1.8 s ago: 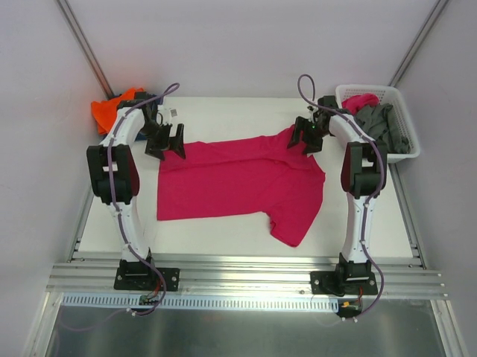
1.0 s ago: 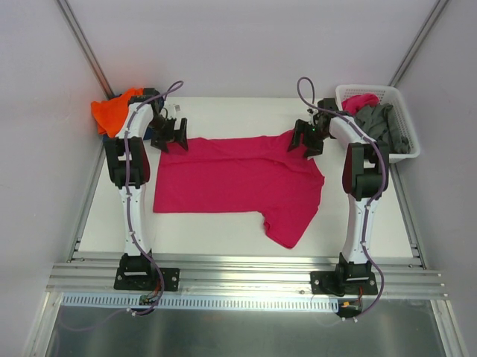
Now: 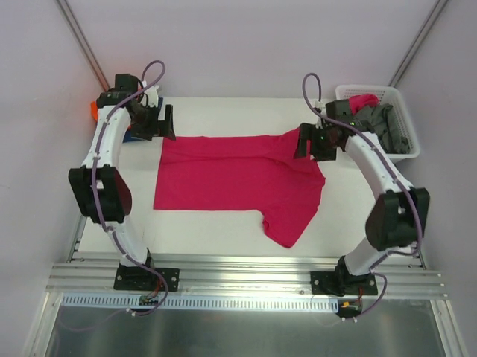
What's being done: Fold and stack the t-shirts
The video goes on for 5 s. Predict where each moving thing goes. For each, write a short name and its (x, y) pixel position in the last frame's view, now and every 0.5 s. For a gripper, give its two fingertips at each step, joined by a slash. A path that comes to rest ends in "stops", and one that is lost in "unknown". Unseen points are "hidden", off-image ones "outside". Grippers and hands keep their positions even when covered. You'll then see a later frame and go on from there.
robot's left gripper: (152, 140)/(176, 140) (156, 190)/(172, 185) (157, 193)/(172, 186) (152, 189)/(167, 182) (153, 187)/(168, 179) (154, 187)/(168, 179) (149, 195)/(163, 186) (151, 200)/(160, 193) (149, 204)/(157, 198) (154, 207)/(157, 204) (155, 205)/(156, 205)
robot's right gripper: (295, 158)/(314, 160) (300, 231)/(306, 233) (286, 238)/(293, 238) (285, 242)/(292, 242) (288, 248)/(295, 248) (288, 248)/(293, 248) (289, 247)/(289, 247) (290, 245)/(290, 245) (288, 240)/(288, 240) (289, 239)/(289, 239) (290, 227)/(290, 227)

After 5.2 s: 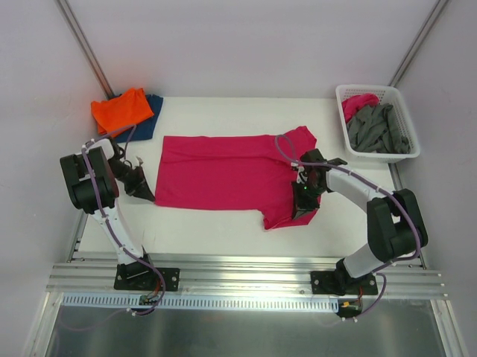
magenta t-shirt: (242, 176) (242, 174) (242, 171) (242, 169) (241, 167) (241, 165) (241, 163) (241, 162) (241, 162) (241, 160) (240, 158)
robot's left gripper: (154, 200)/(155, 200) (153, 191)/(154, 191) (166, 181)/(166, 181) (164, 177)/(164, 176) (156, 174)/(156, 174) (153, 169)/(154, 169) (152, 167)/(153, 167) (156, 164)/(156, 164) (164, 166)/(164, 166) (158, 160)/(158, 160) (155, 156)/(155, 156)
robot's right gripper: (293, 218)/(293, 218) (301, 201)/(301, 201) (307, 189)/(307, 189) (305, 172)/(305, 172) (305, 171)/(305, 171) (305, 158)/(305, 158) (304, 156)/(304, 156) (307, 147)/(307, 147) (306, 152)/(306, 152) (307, 149)/(307, 149) (307, 144)/(307, 144)

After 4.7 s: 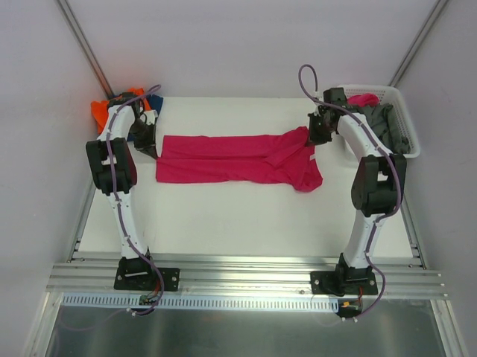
robot's left gripper: (156, 158)/(156, 158) (155, 154)/(156, 154) (161, 146)/(161, 146) (149, 147)/(171, 148) (165, 157)/(187, 155) (172, 168)/(192, 164) stops
robot's right gripper: (307, 145)/(307, 145) (308, 143)/(308, 143) (309, 143)/(309, 143) (302, 143)/(319, 143) (300, 160)/(315, 160) (293, 178)/(303, 179) (290, 176)/(300, 176) (298, 180)/(303, 180) (302, 179)/(302, 179) (313, 174)/(313, 174) (315, 155)/(315, 155)

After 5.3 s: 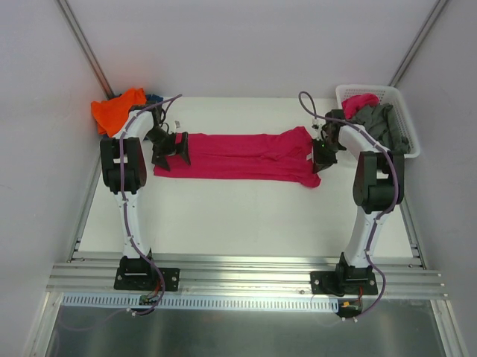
robot's left gripper: (169, 170)/(189, 165) (169, 170)/(189, 165) (169, 170)/(189, 165) (169, 171)/(189, 165) (168, 171)/(189, 166) (169, 172)/(189, 167) (168, 172)/(189, 168) (169, 172)/(190, 168) (168, 166)/(189, 163) (165, 156)/(186, 155) (166, 165)/(187, 163)
robot's right gripper: (314, 172)/(314, 172) (301, 149)/(310, 148) (274, 156)/(283, 154) (272, 158)/(279, 157) (271, 149)/(271, 149) (269, 141)/(269, 141) (266, 145)/(276, 143) (268, 147)/(289, 143) (278, 163)/(299, 163) (269, 159)/(289, 162) (270, 153)/(290, 157)

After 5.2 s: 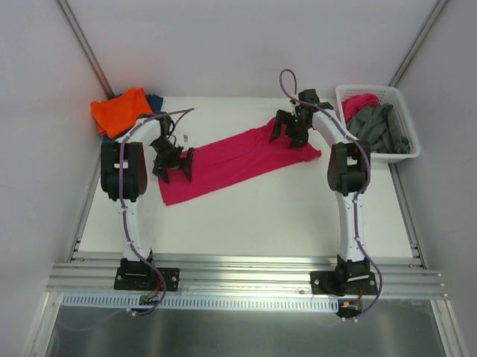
magenta t-shirt: (238, 158) (236, 163) (240, 169) (243, 172) (241, 175) (243, 177) (246, 175) (248, 172) stops
robot's left gripper: (170, 182)/(191, 181) (189, 209)/(211, 212) (211, 223)/(230, 231) (225, 229)/(244, 238) (234, 233)/(254, 240) (237, 236)/(257, 244) (246, 236)/(265, 243) (247, 234)/(265, 244) (252, 176)/(265, 199) (186, 180)/(202, 186) (201, 209)/(211, 210)
robot's right gripper: (271, 141)/(289, 147) (264, 125)/(280, 132) (260, 120)/(275, 127) (255, 119)/(271, 126) (246, 118)/(261, 125) (246, 117)/(261, 124) (246, 114)/(262, 121) (251, 111)/(267, 115) (269, 70)/(291, 69) (271, 198)/(291, 196) (275, 220)/(289, 218)

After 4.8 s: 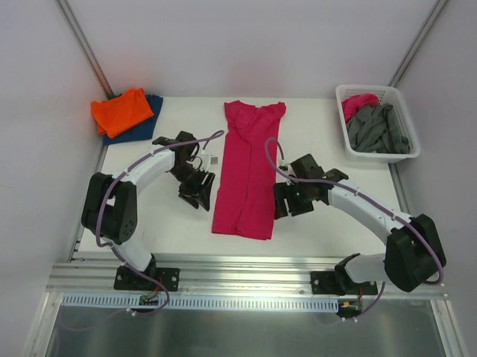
magenta t-shirt: (248, 170) (248, 170) (248, 170) (248, 170) (248, 170) (248, 170) (248, 170) (248, 170) (248, 168) (250, 160) (251, 153)
robot's left gripper: (199, 207)/(209, 209) (204, 214)/(214, 214) (206, 218)/(216, 217) (206, 220)/(216, 219) (209, 224)/(217, 222) (214, 223)/(215, 223) (211, 226)/(217, 225) (218, 226)/(218, 226) (217, 223)/(217, 223) (217, 213)/(217, 213) (223, 193)/(223, 193)
robot's right gripper: (275, 218)/(291, 215) (270, 225)/(280, 224) (260, 233)/(269, 231) (264, 236)/(274, 234) (266, 235)/(276, 234) (267, 235)/(268, 234) (266, 234)/(268, 234) (266, 232)/(266, 232) (268, 222)/(268, 222) (275, 206)/(275, 206) (276, 186)/(276, 186)

